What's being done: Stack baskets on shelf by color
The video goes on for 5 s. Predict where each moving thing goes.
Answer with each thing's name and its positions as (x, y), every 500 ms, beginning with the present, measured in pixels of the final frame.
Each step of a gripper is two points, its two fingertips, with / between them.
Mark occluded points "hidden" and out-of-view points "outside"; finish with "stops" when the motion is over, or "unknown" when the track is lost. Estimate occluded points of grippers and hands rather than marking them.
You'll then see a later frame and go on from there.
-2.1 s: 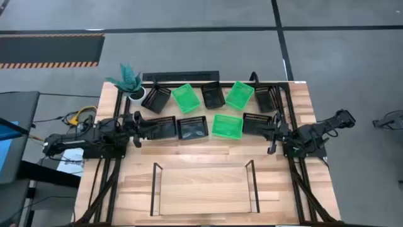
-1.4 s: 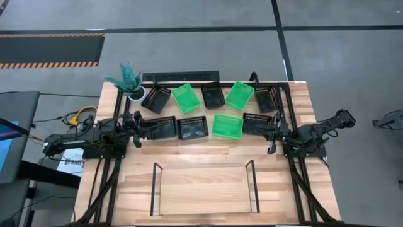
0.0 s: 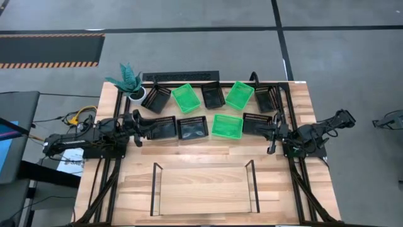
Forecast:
black plastic basket: (161, 128) (161, 128) (161, 128) (161, 128) (161, 128) (161, 128) (161, 128) (161, 128) (161, 127) (161, 125) (164, 117)
robot's left gripper: (157, 122)/(158, 126) (155, 115)/(156, 119) (152, 113)/(153, 118) (155, 110)/(158, 119) (162, 113)/(167, 121) (162, 114)/(168, 122) (158, 115)/(161, 123) (161, 112)/(162, 121) (160, 117)/(161, 122) (157, 118)/(157, 118) (159, 110)/(159, 110)
robot's right gripper: (255, 128)/(255, 127) (256, 126)/(256, 125) (268, 110)/(268, 107) (258, 105)/(263, 95) (257, 103)/(267, 96) (266, 107)/(277, 101) (264, 107)/(275, 101) (259, 109)/(270, 102) (258, 111)/(268, 104) stops

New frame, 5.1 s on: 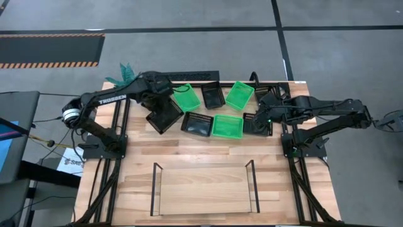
black plastic basket: (164, 115) (179, 129) (192, 159) (205, 177) (216, 181) (227, 185) (232, 187) (238, 190) stops
robot's left gripper: (159, 111)/(159, 111) (174, 125)/(174, 125) (187, 162)/(187, 162) (185, 178)/(185, 178) (197, 170)/(197, 170) (219, 185)/(219, 185) (224, 187)/(224, 187) (226, 190)/(229, 190) (224, 191)/(233, 195) (210, 150)/(220, 157) (203, 120)/(214, 128)
robot's right gripper: (256, 111)/(265, 103) (255, 114)/(265, 107) (255, 115)/(264, 107) (255, 117)/(263, 108) (255, 117)/(262, 108) (255, 116)/(263, 106) (256, 116)/(264, 106) (256, 115)/(264, 105) (256, 115)/(264, 105) (250, 122)/(256, 112) (240, 159)/(236, 144)

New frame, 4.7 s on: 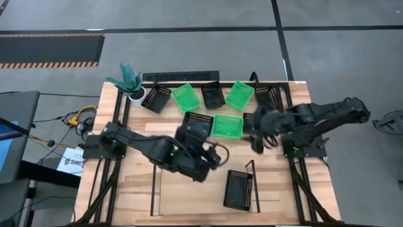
black plastic basket: (156, 99) (156, 99) (156, 99) (156, 99) (156, 99) (156, 99) (156, 99) (156, 99) (158, 101) (163, 103) (183, 119)
robot's left gripper: (206, 131)/(217, 139) (205, 122)/(216, 130) (207, 125)/(218, 133) (204, 112)/(215, 120) (181, 97)/(190, 103) (173, 102)/(181, 107) (164, 100)/(172, 105) (163, 104)/(170, 108) (166, 108)/(166, 108) (169, 109)/(169, 109) (196, 124)/(196, 124)
robot's right gripper: (239, 142)/(241, 129) (241, 159)/(237, 143) (240, 158)/(237, 142) (240, 153)/(239, 137) (260, 143)/(260, 130) (267, 150)/(265, 137) (267, 151)/(265, 138) (267, 151)/(266, 138) (267, 151)/(266, 138) (268, 151)/(266, 138) (270, 168)/(272, 158)

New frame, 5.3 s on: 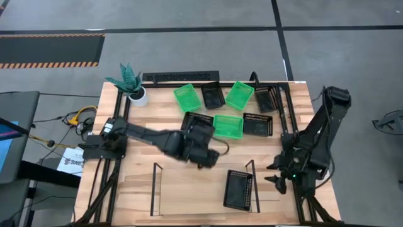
black plastic basket: (199, 132) (205, 144) (209, 148) (218, 162) (218, 169) (225, 171) (237, 174) (231, 177) (228, 180) stops
robot's left gripper: (206, 146)/(206, 146) (212, 155)/(212, 155) (215, 159)/(215, 159) (225, 173)/(225, 173) (225, 178)/(225, 178) (234, 177)/(234, 177) (241, 177)/(241, 177) (232, 182)/(232, 182) (234, 187)/(234, 187) (235, 188)/(236, 188) (234, 187)/(238, 188)
robot's right gripper: (264, 178)/(266, 168) (251, 181)/(254, 170) (247, 177)/(250, 165) (261, 187)/(261, 175) stops

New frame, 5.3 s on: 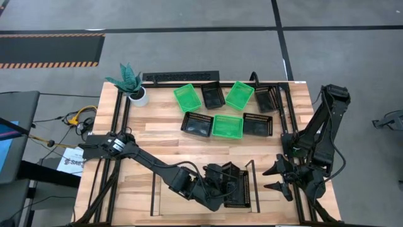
black plastic basket: (229, 180) (232, 181) (234, 186) stops
robot's left gripper: (234, 186)/(239, 187) (235, 184)/(240, 185) (235, 180)/(240, 181) (235, 183)/(239, 184) (213, 181)/(218, 183) (217, 165)/(222, 168) (200, 137)/(205, 140) (186, 114)/(191, 117) (182, 113)/(189, 116) (181, 120)/(186, 122) (183, 123)/(183, 123)
robot's right gripper: (264, 187)/(263, 175) (264, 187)/(263, 175) (264, 187)/(263, 175) (267, 197)/(262, 184) (268, 198)/(263, 184) (260, 182)/(257, 169) (261, 139)/(266, 128) (261, 140)/(266, 129) (262, 144)/(266, 133) stops

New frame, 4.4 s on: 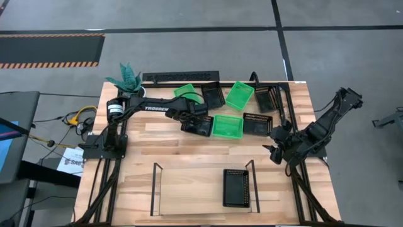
black plastic basket: (197, 124) (196, 127) (196, 132) (203, 139) (220, 169) (230, 183) (233, 185) (234, 185) (234, 185) (236, 187) (236, 188)
robot's left gripper: (182, 118)/(188, 120) (183, 122)/(183, 122) (183, 124)/(183, 124) (190, 124)/(190, 124) (219, 155)/(219, 155) (227, 165)/(227, 165) (233, 166)/(233, 166) (234, 168)/(234, 168) (233, 167)/(233, 167) (233, 165)/(233, 171) (233, 146)/(234, 152)

